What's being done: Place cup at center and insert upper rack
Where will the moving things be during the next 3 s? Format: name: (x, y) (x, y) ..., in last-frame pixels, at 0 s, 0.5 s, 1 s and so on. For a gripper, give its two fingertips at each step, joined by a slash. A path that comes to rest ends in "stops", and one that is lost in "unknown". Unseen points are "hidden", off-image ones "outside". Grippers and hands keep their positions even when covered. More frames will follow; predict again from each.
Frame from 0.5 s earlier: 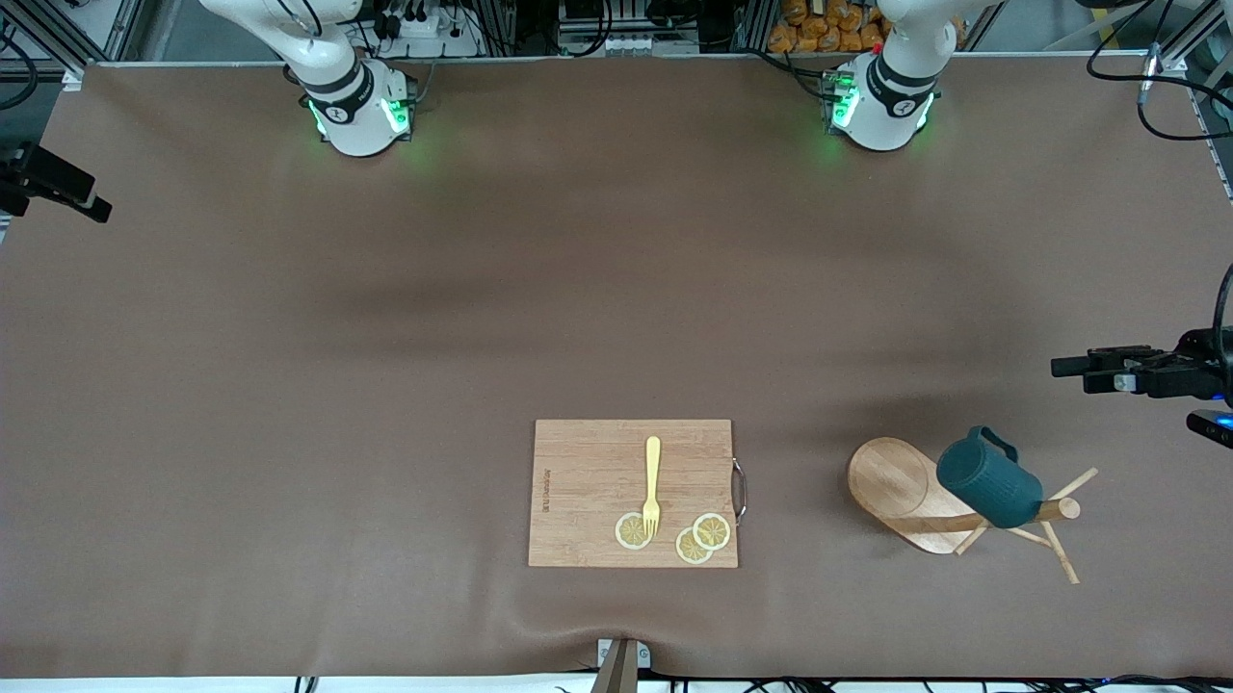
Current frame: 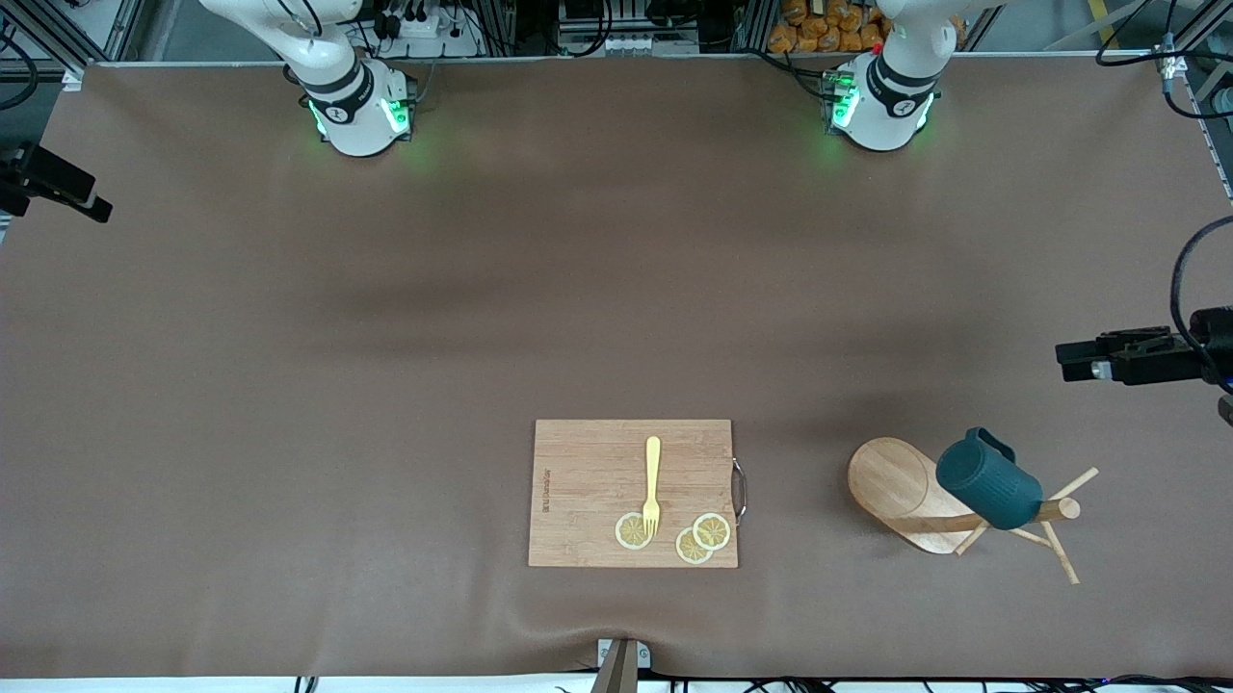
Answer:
robot's left gripper: (1063, 371)/(1058, 354) (1017, 346)/(1056, 337) (987, 328)/(1059, 324) (1001, 304)/(1081, 301) (1028, 299)/(1109, 293) (1053, 276)/(1135, 271) (1051, 262)/(1133, 259)

